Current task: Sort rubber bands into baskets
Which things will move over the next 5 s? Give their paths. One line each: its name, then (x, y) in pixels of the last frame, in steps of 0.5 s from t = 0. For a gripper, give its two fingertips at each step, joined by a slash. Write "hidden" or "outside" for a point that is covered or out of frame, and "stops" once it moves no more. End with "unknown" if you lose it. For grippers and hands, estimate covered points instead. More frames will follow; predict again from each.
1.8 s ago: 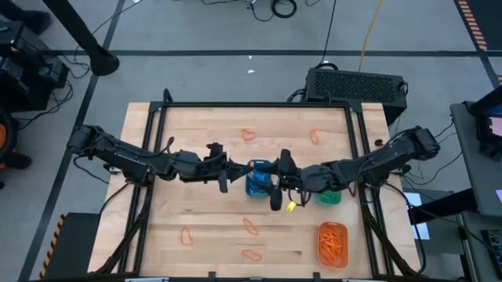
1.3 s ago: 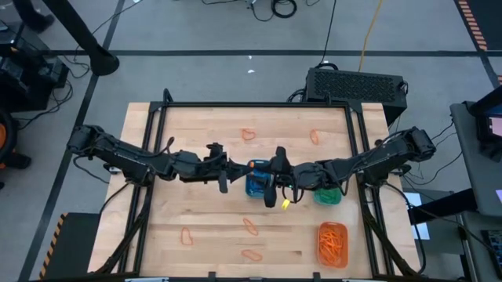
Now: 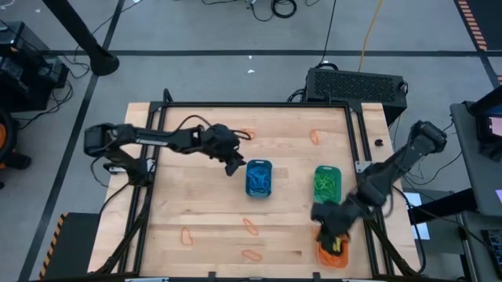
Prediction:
orange rubber band: (316, 232) (325, 242) (328, 243) (329, 244) (329, 244) (329, 244) hidden hidden hidden hidden hidden
orange rubber band: (248, 135) (248, 135) hidden hidden hidden (247, 144) (247, 145) hidden hidden hidden (256, 144)
robot's left gripper: (243, 158)/(246, 163) (246, 139)/(246, 146) (244, 137)/(243, 143) (241, 138)/(241, 144) (240, 142)/(240, 142) (243, 141)/(243, 141) (242, 149)/(242, 150) (242, 145)/(242, 154) (245, 141)/(243, 151) (244, 144)/(243, 151) (241, 150)/(241, 150)
robot's right gripper: (315, 237)/(315, 237) (328, 254)/(328, 254) (333, 252)/(333, 252) (333, 252)/(333, 252) (337, 247)/(339, 242) (326, 241)/(329, 232) (309, 225)/(313, 217) (309, 230)/(312, 221) (312, 227)/(316, 219) (313, 231)/(317, 222) (310, 231)/(313, 223)

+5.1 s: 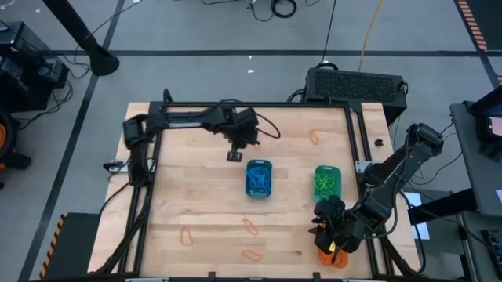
orange rubber band: (256, 144) (257, 144) (257, 144) (258, 144) hidden hidden hidden (266, 183) (271, 191) (275, 200) (290, 212)
robot's left gripper: (245, 146)/(245, 146) (251, 136)/(251, 138) (254, 140)/(255, 146) (252, 143)/(253, 146) (254, 149)/(254, 149) (254, 149)/(254, 149) (255, 175)/(255, 175) (261, 180)/(261, 180) (262, 182)/(262, 182) (259, 177)/(258, 184) (211, 172)/(211, 180)
robot's right gripper: (309, 230)/(313, 222) (302, 227)/(305, 219) (302, 228)/(304, 220) (302, 228)/(305, 220) (302, 228)/(305, 220) (289, 211)/(291, 202) (269, 184)/(272, 173) (262, 187)/(264, 176) (264, 183)/(265, 180) (265, 185)/(265, 185) (306, 235)/(306, 235)

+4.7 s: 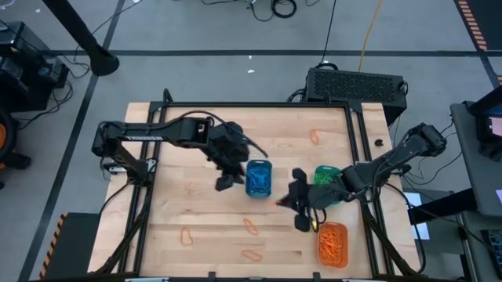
orange rubber band: (277, 203) (298, 219) (320, 235) (329, 242) (330, 244) (330, 244) hidden (330, 244) stops
orange rubber band: (250, 226) (250, 226) (250, 226) (250, 226) (250, 226) (253, 227) (264, 228) (269, 226) (273, 219) (279, 212) (286, 217)
robot's left gripper: (248, 176)/(247, 183) (205, 180)/(204, 188) (222, 209)/(220, 217) (248, 220)/(245, 228) (251, 221)/(248, 229) (247, 231)/(247, 232) (269, 222)/(269, 222) (269, 220)/(269, 220) (273, 211)/(273, 211) (274, 209)/(274, 209) (270, 205)/(270, 212)
robot's right gripper: (274, 201)/(274, 201) (322, 253)/(322, 253) (338, 259)/(338, 259) (336, 257)/(337, 256) (336, 264)/(340, 254) (331, 273)/(335, 263) (296, 240)/(298, 229) (279, 222)/(280, 211) (272, 216)/(274, 205) (279, 209)/(280, 205) (281, 211)/(281, 211)

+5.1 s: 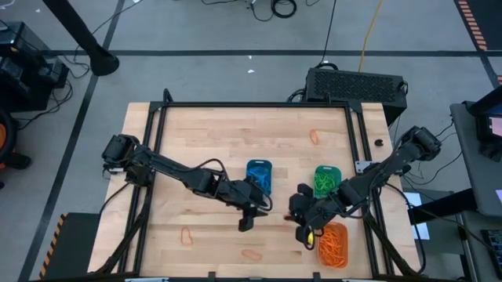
orange rubber band: (287, 219) (301, 226) (314, 233) (328, 240) (328, 242) (329, 242) (329, 242) hidden hidden (329, 242) hidden
orange rubber band: (252, 255) (252, 255) (252, 255) (252, 255) (252, 255) (252, 255) (253, 255) (263, 230) (271, 228) (281, 227) (298, 232)
robot's left gripper: (268, 206)/(267, 214) (262, 215)/(261, 224) (262, 221)/(260, 230) (259, 232)/(257, 242) (249, 245)/(246, 255) (248, 252)/(245, 261) (246, 253)/(246, 253) (260, 231)/(260, 231) (272, 226)/(272, 226) stops
robot's right gripper: (283, 216)/(283, 216) (322, 251)/(322, 251) (335, 247)/(335, 247) (337, 242)/(338, 237) (341, 248)/(342, 240) (335, 245)/(336, 237) (328, 247)/(328, 239) (299, 234)/(298, 225) (278, 226)/(276, 216) (275, 230)/(273, 220) (277, 225)/(276, 224)

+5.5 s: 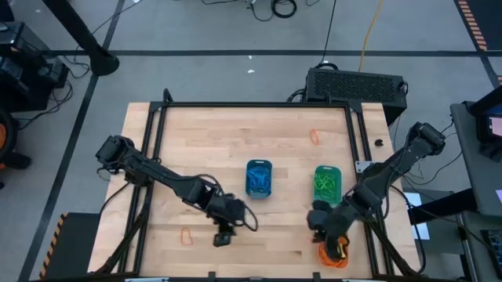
orange rubber band: (315, 237) (325, 241) (329, 243) hidden hidden hidden (331, 244) (331, 244) (331, 244) hidden hidden
orange rubber band: (187, 237) hidden hidden hidden hidden (233, 229) (257, 207) (261, 202) (271, 214) hidden hidden
robot's left gripper: (241, 226)/(241, 235) (188, 227)/(186, 237) (185, 226)/(183, 236) (185, 229)/(185, 230) (193, 233)/(193, 234) (241, 230)/(241, 230) (258, 200)/(258, 200) (260, 196)/(260, 196) (259, 201)/(259, 204) (225, 201)/(227, 210) (209, 188)/(212, 196)
robot's right gripper: (310, 241)/(310, 241) (330, 242)/(330, 242) (330, 242)/(330, 242) (329, 245)/(330, 240) (319, 251)/(319, 245) (283, 234)/(283, 227) (264, 219)/(266, 206) (257, 209)/(260, 196) (262, 209)/(262, 209) (317, 245)/(317, 245) (336, 241)/(336, 241)

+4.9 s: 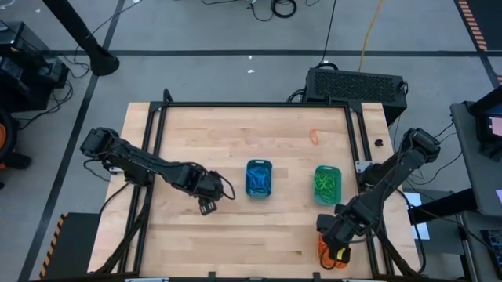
robot's left gripper: (207, 189)/(210, 198) (212, 189)/(215, 198) (209, 197)/(210, 207) (214, 183)/(216, 193) (218, 178)/(222, 187) (221, 177)/(226, 184) (221, 178)/(226, 185) (221, 169)/(225, 177) (206, 159)/(208, 169) (199, 177)/(200, 186) (199, 180)/(199, 190)
robot's right gripper: (335, 242)/(335, 242) (341, 246)/(342, 243) (329, 248)/(331, 244) (307, 188)/(309, 186) (311, 144)/(315, 142) (312, 145)/(318, 140) (318, 143)/(319, 142) (315, 145)/(315, 145) (311, 180)/(311, 180) (328, 225)/(328, 225) (333, 239)/(334, 239)

